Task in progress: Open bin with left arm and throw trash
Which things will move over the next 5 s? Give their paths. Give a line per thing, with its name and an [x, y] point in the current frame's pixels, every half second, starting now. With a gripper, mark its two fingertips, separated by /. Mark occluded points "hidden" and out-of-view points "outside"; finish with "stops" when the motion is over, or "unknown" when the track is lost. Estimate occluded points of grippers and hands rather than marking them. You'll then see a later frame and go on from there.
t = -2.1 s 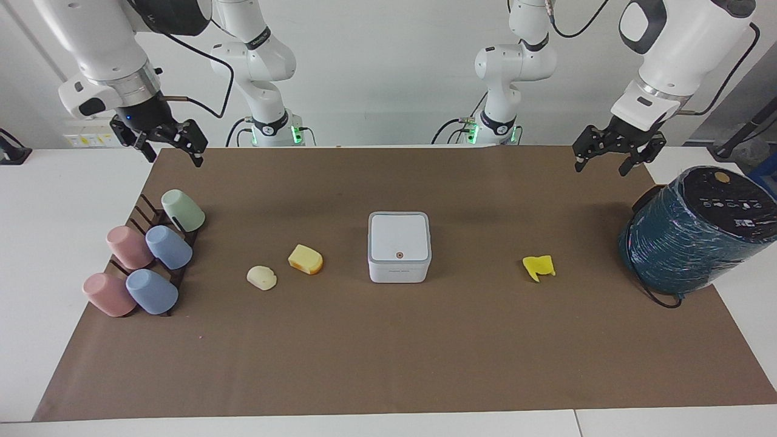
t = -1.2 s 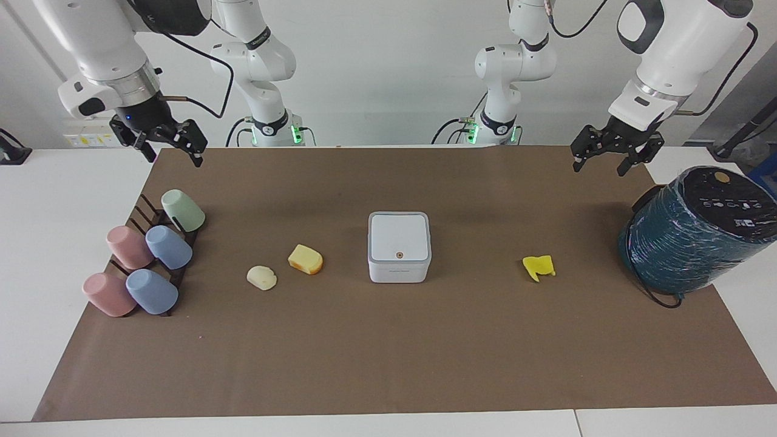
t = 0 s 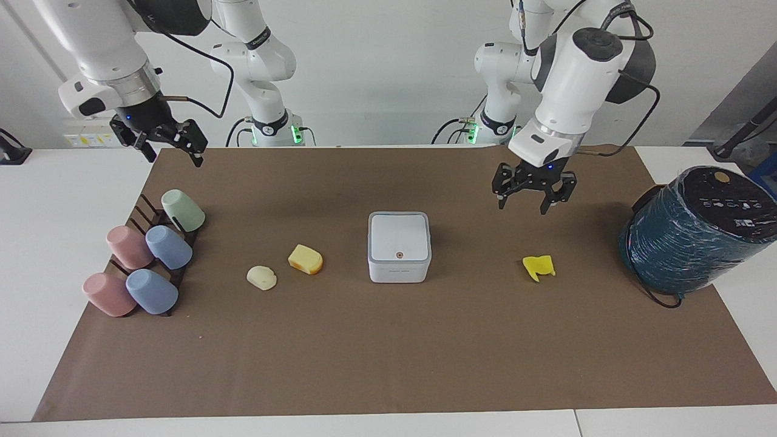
white bin lid: [398, 235] [398, 235] [398, 235] [398, 235] [398, 228] [399, 210] stops
yellow bread piece with orange crust: [306, 259] [306, 259] [306, 259] [306, 259] [306, 259] [306, 259] [306, 259] [305, 259] [317, 255] [353, 242] [385, 243]
left gripper: [152, 161]/[199, 166] [152, 161]/[199, 166] [151, 161]/[198, 166] [150, 165]/[196, 171] [191, 210]/[235, 212] [255, 257]/[297, 254] [279, 257]/[317, 252] [293, 256]/[312, 253] [312, 248]/[321, 247] [347, 231]/[357, 232] [379, 230]/[390, 232]
right gripper: [501, 208]/[543, 214] [460, 235]/[469, 236] [425, 246]/[429, 246] [405, 256]/[410, 256] [417, 229]/[430, 230] [448, 207]/[484, 211] [495, 245]/[535, 249] [518, 261]/[554, 263] [528, 269]/[552, 271] [537, 269]/[543, 272] [528, 261]/[534, 263]

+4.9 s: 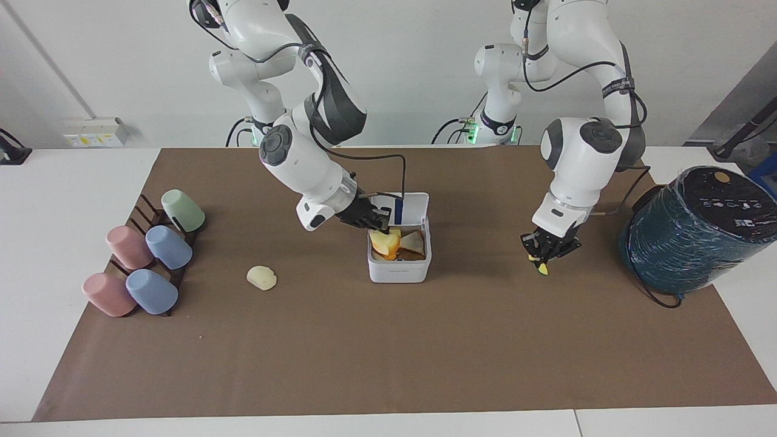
cream-coloured food scrap: [261, 278] [261, 278] [261, 278] [261, 278] [261, 278] [267, 278] [296, 275] [352, 258] [392, 243] [384, 249] [388, 250]
bright yellow scrap: [539, 262] [484, 253] [429, 242] [406, 237] [406, 248] stops
left gripper: [379, 229]/[388, 232] [378, 230]/[400, 231] [297, 255]/[337, 252] [229, 282]/[270, 271] [242, 286]/[276, 268] [258, 284]/[277, 273] [291, 272]/[301, 270] [348, 252]/[356, 253] [386, 237]/[402, 237] [361, 244]/[396, 242] [290, 247]/[334, 248]
right gripper: [535, 262]/[541, 265] [480, 252]/[486, 254] [424, 242]/[433, 243] [407, 234]/[425, 237] [436, 226]/[472, 230] [497, 215]/[541, 219] [561, 194]/[607, 198] [589, 176]/[635, 179] stops

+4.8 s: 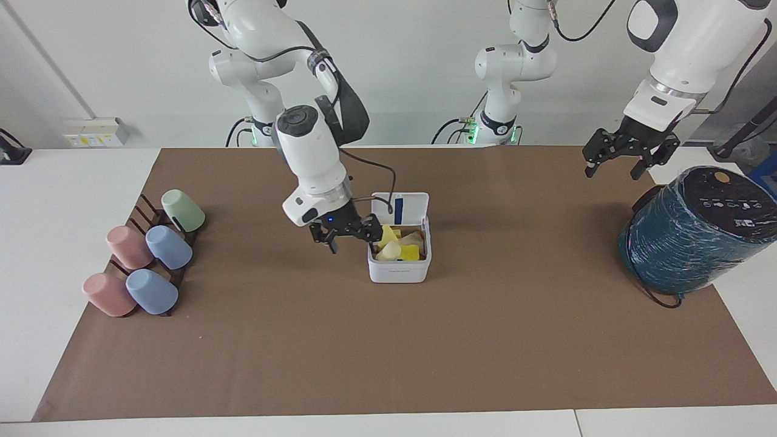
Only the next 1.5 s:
left gripper: [334, 252]/[376, 250] [232, 241]/[276, 246] [186, 175]/[231, 183] [154, 142]/[195, 150]

